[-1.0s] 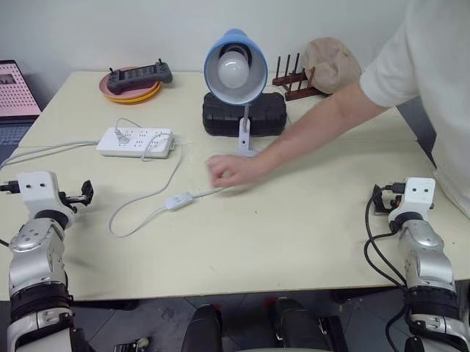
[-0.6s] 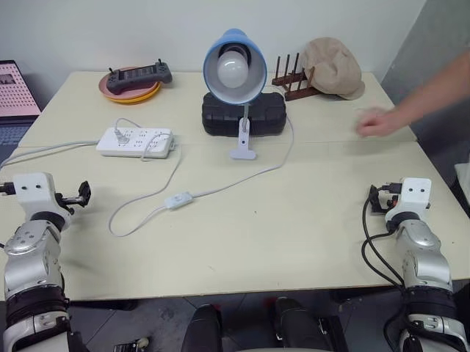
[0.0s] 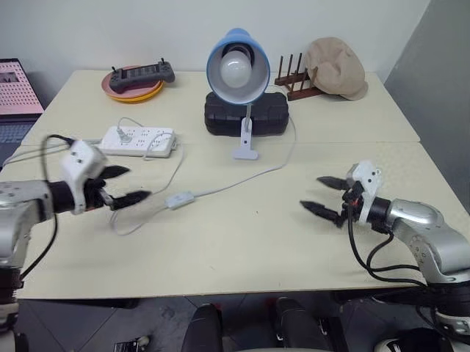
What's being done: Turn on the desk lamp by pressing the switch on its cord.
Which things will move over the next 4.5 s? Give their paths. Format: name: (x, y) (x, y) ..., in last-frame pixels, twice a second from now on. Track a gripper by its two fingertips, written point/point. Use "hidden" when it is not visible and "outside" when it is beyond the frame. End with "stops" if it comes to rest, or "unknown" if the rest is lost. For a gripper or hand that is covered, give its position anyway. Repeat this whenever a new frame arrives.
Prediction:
white inline cord switch: (179, 200) (179, 200) (182, 194) (223, 183) (271, 177) (276, 181) (278, 181) (273, 182) (265, 184) (256, 186)
left gripper: (151, 193)/(131, 169) (181, 212)/(173, 186) (181, 203)/(176, 189) (224, 194)/(217, 180) (274, 188)/(264, 178) (281, 191)/(270, 179) (281, 191)/(270, 180) (275, 192)/(265, 181) (265, 193)/(258, 181) (255, 195)/(251, 182)
right gripper: (300, 202)/(316, 178) (278, 230)/(289, 201) (281, 230)/(293, 202) (281, 218)/(295, 204) (270, 181)/(273, 184) (270, 173)/(275, 182) (271, 177)/(275, 183) (274, 188)/(281, 184) (279, 198)/(294, 186) (285, 209)/(307, 188)

